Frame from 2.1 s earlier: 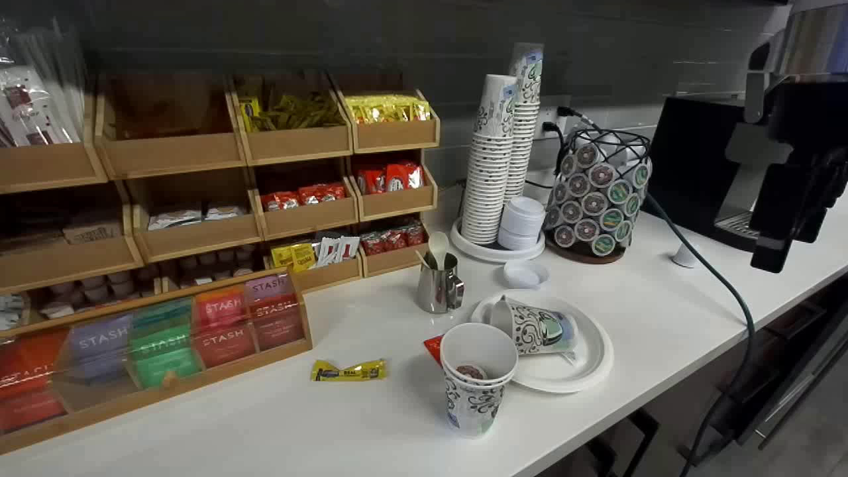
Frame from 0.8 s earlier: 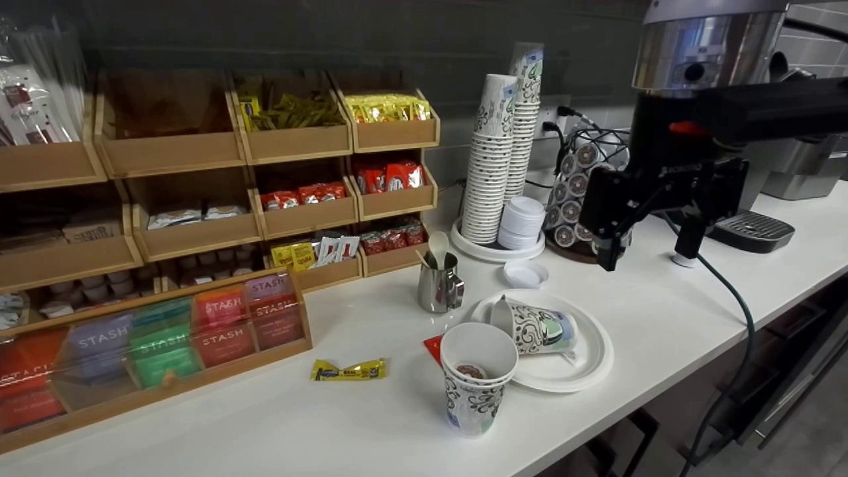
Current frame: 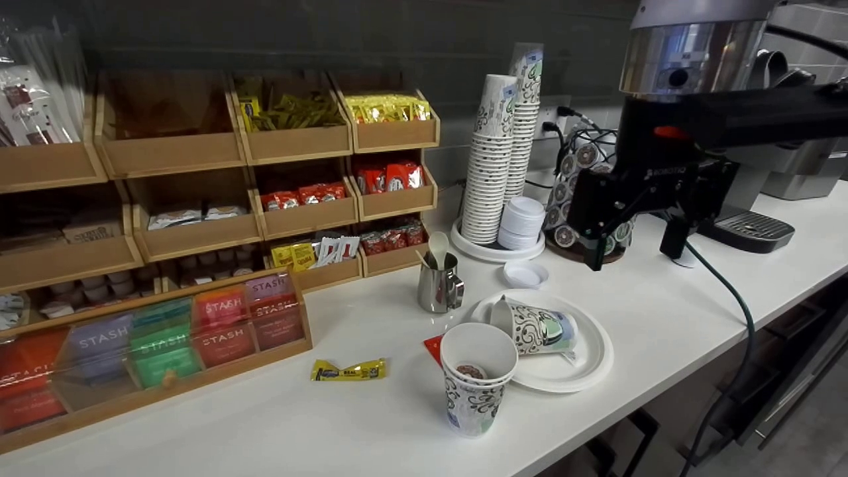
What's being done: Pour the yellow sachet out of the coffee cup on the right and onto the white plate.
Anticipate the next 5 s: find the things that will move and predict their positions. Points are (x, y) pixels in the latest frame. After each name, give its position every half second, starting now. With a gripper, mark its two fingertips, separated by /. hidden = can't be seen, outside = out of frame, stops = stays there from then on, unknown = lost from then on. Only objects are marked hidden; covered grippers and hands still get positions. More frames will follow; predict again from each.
patterned paper coffee cup: (535, 327) (535, 327) (535, 327) (535, 327) (536, 327) (531, 319) (522, 297) (539, 285) (575, 291) (610, 282) (635, 245)
white paper plate: (542, 341) (542, 341) (542, 341) (542, 341) (545, 340) (538, 336) (518, 330) (523, 330) (547, 329) (588, 330) (588, 330)
yellow sachet: hidden hidden hidden hidden hidden (520, 336) (509, 308) (524, 290) (561, 292) (595, 284) (619, 254)
coffee pod with dark red lid: hidden hidden hidden hidden hidden hidden (480, 310) (487, 311) (516, 316) (564, 324) (557, 321)
gripper: (667, 253)/(597, 265) (605, 287)/(544, 302) (588, 285)/(528, 301) (563, 298)/(503, 312) (557, 304)/(508, 316) (547, 309)/(531, 313) (539, 286)/(537, 286) (562, 279)/(559, 279) (602, 283)/(600, 283) (631, 279)/(629, 279) (656, 231)/(653, 231)

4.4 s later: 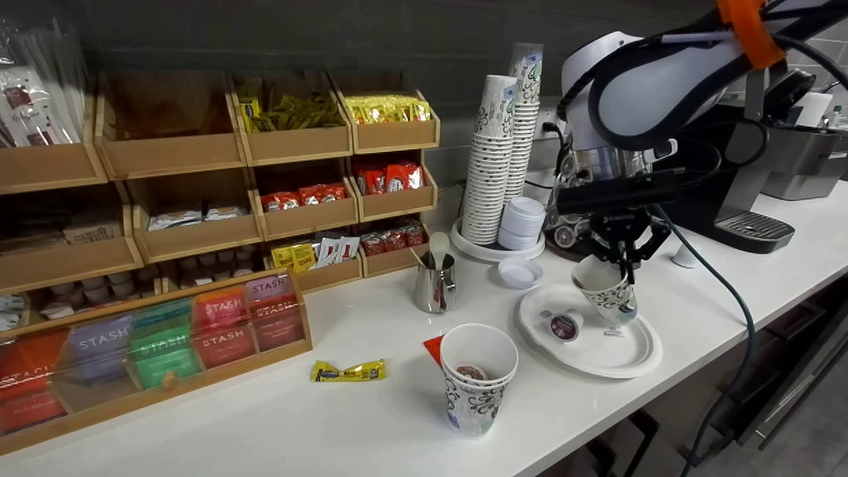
patterned paper coffee cup: (606, 289) (630, 253) (654, 216) (676, 183) hidden (702, 143) (700, 159) (690, 194) (678, 232) (655, 270) (646, 278)
yellow sachet: (590, 290) (614, 260) (639, 231) (661, 205) hidden (554, 305) (546, 310) (540, 314) stops
coffee pod with dark red lid: (566, 325) (558, 322) (551, 319) (551, 319) (552, 320) (545, 317) (556, 322) (562, 324) (556, 321) stops
gripper: (631, 280)/(629, 280) (648, 245)/(645, 246) (682, 186)/(679, 187) (691, 163)/(689, 165) (697, 125)/(695, 128) (702, 107)/(701, 110) (697, 129)/(696, 132) (718, 157)/(715, 160) (705, 198)/(703, 200) (686, 249)/(683, 250) (682, 257)/(679, 258)

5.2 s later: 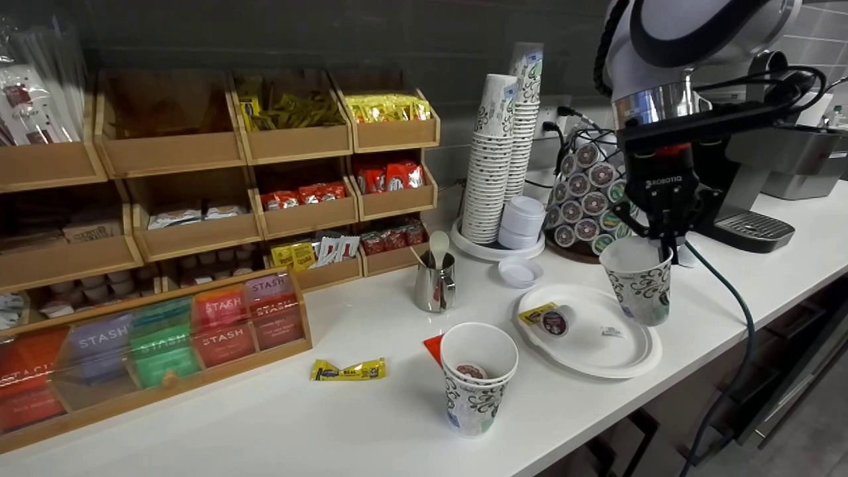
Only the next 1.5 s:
patterned paper coffee cup: (639, 280) (605, 288) (609, 293) (615, 297)
gripper: (672, 263)/(669, 263) (637, 277)/(634, 277) (631, 280)/(627, 279) (658, 275)/(620, 269)

